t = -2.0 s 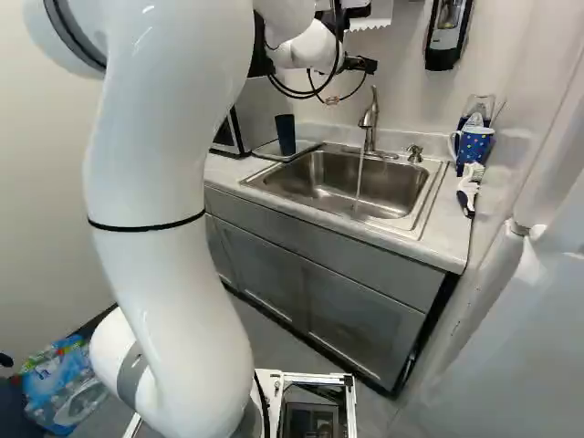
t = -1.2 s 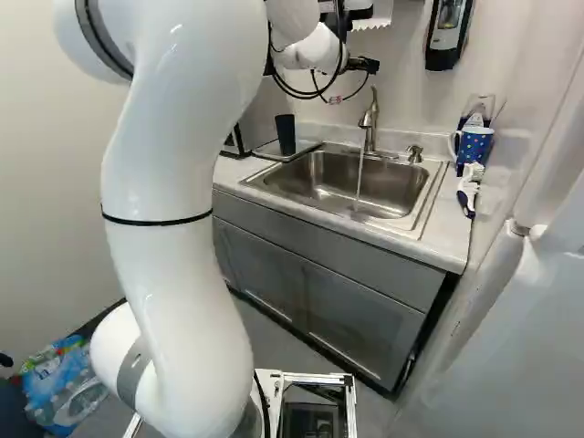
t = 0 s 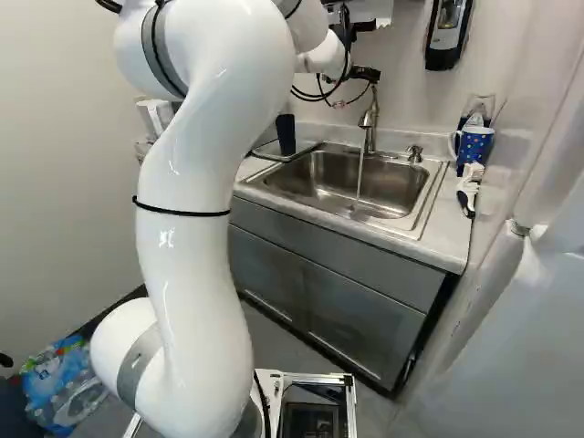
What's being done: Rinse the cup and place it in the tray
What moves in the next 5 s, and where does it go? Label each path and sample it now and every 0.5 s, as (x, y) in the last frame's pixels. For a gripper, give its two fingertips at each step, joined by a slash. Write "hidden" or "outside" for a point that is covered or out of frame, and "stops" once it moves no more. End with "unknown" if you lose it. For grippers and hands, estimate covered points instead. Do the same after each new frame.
black robot gripper: (339, 80)/(377, 80) (336, 84)/(375, 84) (334, 87)/(374, 88) (332, 90)/(372, 91) (323, 91)/(365, 91) (314, 91)/(358, 91) (309, 106)/(353, 108) (304, 120)/(349, 124) (301, 132)/(346, 137) (304, 133)/(349, 137) (307, 133)/(351, 137)

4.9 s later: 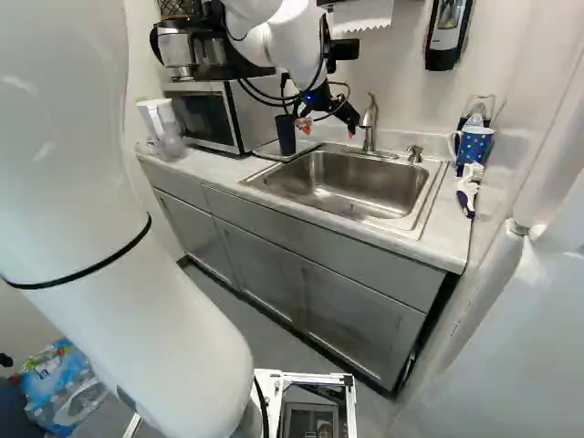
black robot gripper: (307, 133)/(351, 137) (307, 133)/(351, 137) (307, 133)/(351, 137) (307, 134)/(352, 137) (308, 134)/(352, 137) (308, 134)/(353, 137) (308, 134)/(353, 137) (307, 136)/(351, 139) (303, 140)/(347, 143) (295, 148)/(339, 151) (284, 159)/(328, 162)

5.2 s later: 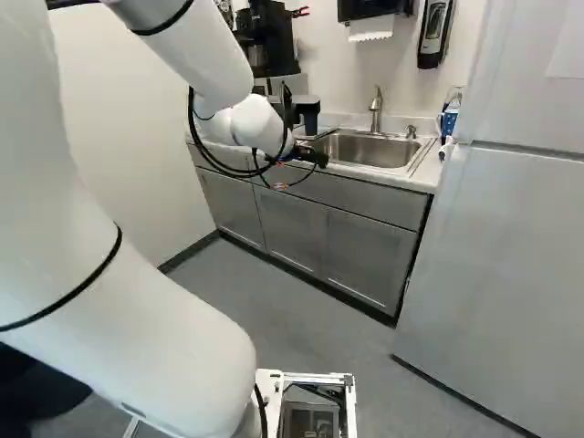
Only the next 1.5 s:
black robot gripper: (279, 163)/(324, 166) (270, 177)/(314, 181) (260, 191)/(303, 195) (253, 203)/(295, 207)

